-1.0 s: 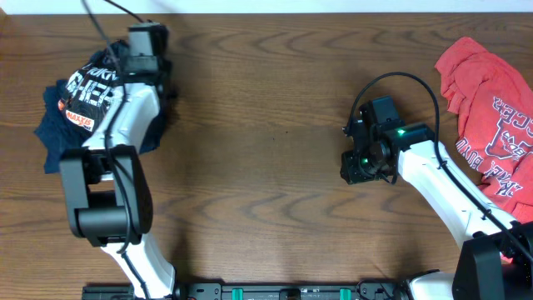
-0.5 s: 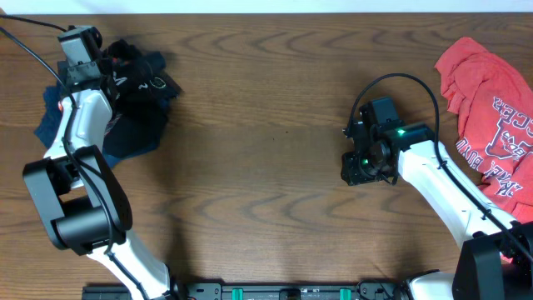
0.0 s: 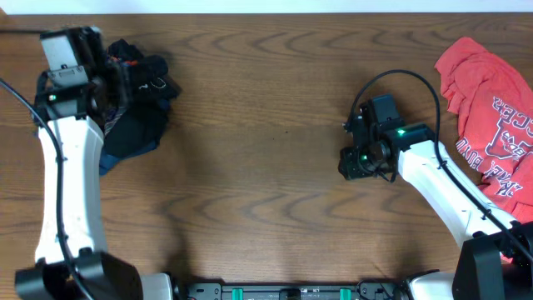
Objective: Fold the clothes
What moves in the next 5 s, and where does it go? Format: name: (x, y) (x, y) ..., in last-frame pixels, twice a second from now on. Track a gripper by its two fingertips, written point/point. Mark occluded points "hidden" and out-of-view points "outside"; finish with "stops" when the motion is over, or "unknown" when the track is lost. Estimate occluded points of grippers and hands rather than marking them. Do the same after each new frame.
robot's left gripper: (87, 70)/(123, 69) (118, 142)/(165, 137) (108, 165)/(163, 163) (114, 187)/(168, 185) (114, 187)/(168, 185) (114, 188)/(168, 186) stops
robot's right gripper: (341, 169)/(357, 167) (386, 109)/(412, 115) (427, 130)/(463, 141) (416, 176)/(461, 191) (412, 192)/(457, 207) (396, 164)/(442, 163) (396, 169)/(442, 169) stops

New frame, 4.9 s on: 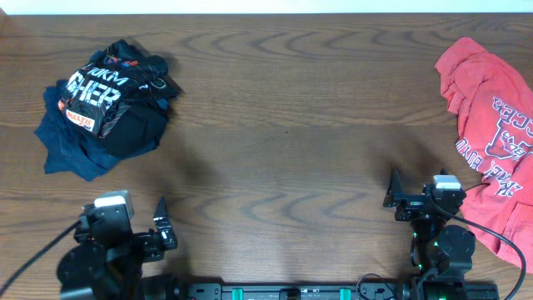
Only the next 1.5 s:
robot's left gripper: (112, 195)/(167, 192) (116, 163)/(168, 161) (128, 166)/(175, 164) (128, 166)/(175, 164)

